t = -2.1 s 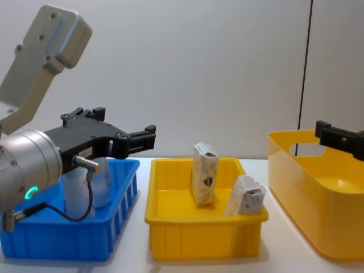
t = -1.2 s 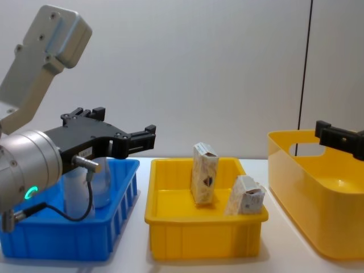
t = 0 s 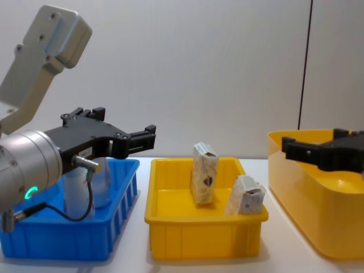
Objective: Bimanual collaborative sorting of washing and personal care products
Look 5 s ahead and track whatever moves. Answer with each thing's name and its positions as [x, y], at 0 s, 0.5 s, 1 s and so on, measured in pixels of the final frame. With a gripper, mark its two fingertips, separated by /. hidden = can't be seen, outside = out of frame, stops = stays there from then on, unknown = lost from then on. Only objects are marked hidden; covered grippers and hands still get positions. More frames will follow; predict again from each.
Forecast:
white patterned soap box: [243, 207] [243, 207] [243, 207] [243, 207] [241, 207] [239, 206] [239, 206] [239, 193] [239, 172] [284, 122] [335, 104]
right gripper: [286, 145]/[338, 136] [254, 166]/[303, 160] [232, 183]/[281, 179] [219, 192]/[267, 188] [208, 195]/[256, 190] [210, 195]/[248, 190] [220, 194]/[243, 190] [226, 176]/[242, 174] [227, 149]/[243, 147] [270, 97]/[285, 93] [321, 69]/[336, 65]

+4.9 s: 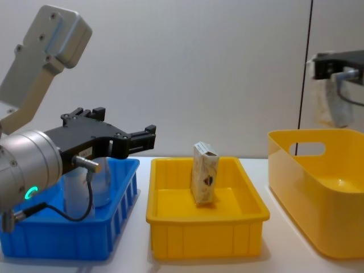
white patterned soap box: [330, 92] [351, 151] hidden hidden hidden hidden hidden hidden hidden hidden hidden
blue and white facial cleanser tube: [78, 183] [78, 183] [78, 183] [78, 183] [78, 183] [78, 183] [78, 183] [78, 183] [78, 182] [83, 170] [94, 139]
left gripper: [100, 114]/[151, 135] [100, 114]/[151, 135] [100, 114]/[151, 135] [93, 113]/[144, 134] [68, 117]/[119, 135] [45, 126]/[97, 140] [50, 147]/[99, 156] [55, 163]/[96, 168] [65, 163]/[89, 166] [81, 146]/[90, 147] [90, 112]/[101, 113]
right gripper: [314, 67]/[329, 63] [348, 78]/[363, 75] [343, 94]/[363, 90] [329, 80]/[363, 76] [324, 74]/[363, 69] [322, 71]/[363, 65] stops

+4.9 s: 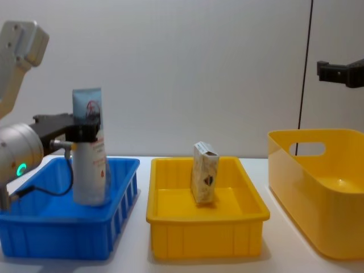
blue and white facial cleanser tube: [89, 147] [114, 106] [163, 72] [207, 51] [226, 42] [234, 39] [236, 38] stops
left gripper: [85, 120]/[96, 121] [111, 79]/[121, 79] [160, 45]/[170, 45] [205, 23]/[215, 22] [225, 13]/[236, 12] [233, 9]/[244, 8] [235, 8]/[246, 6] [235, 7]/[246, 6] [235, 7]/[246, 6] [235, 7]/[247, 6] [233, 7]/[249, 7]
right gripper: [321, 69]/[363, 64] [321, 69]/[363, 64] [321, 69]/[363, 64] [321, 69]/[363, 64] [313, 68]/[361, 58] [292, 67]/[339, 54] [262, 69]/[305, 57] [237, 75]/[276, 63] [220, 84]/[257, 72] [213, 89]/[244, 78] [215, 88]/[238, 79]

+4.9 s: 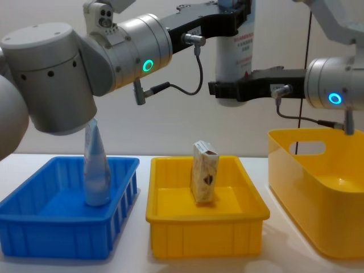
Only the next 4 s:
blue and white facial cleanser tube: [235, 38] [248, 34] [267, 34] [301, 46] [320, 73] [340, 99] [341, 129] [342, 160] [343, 191]
left gripper: [235, 7]/[247, 6] [224, 4]/[257, 8] [216, 2]/[265, 9] stops
right gripper: [213, 89]/[236, 80] [225, 83]/[247, 75] [242, 80]/[263, 73] [276, 89]/[298, 84] [302, 115]/[323, 108] [328, 140]/[348, 133] [327, 139]/[353, 131] [327, 138]/[359, 129] [326, 137]/[363, 128]

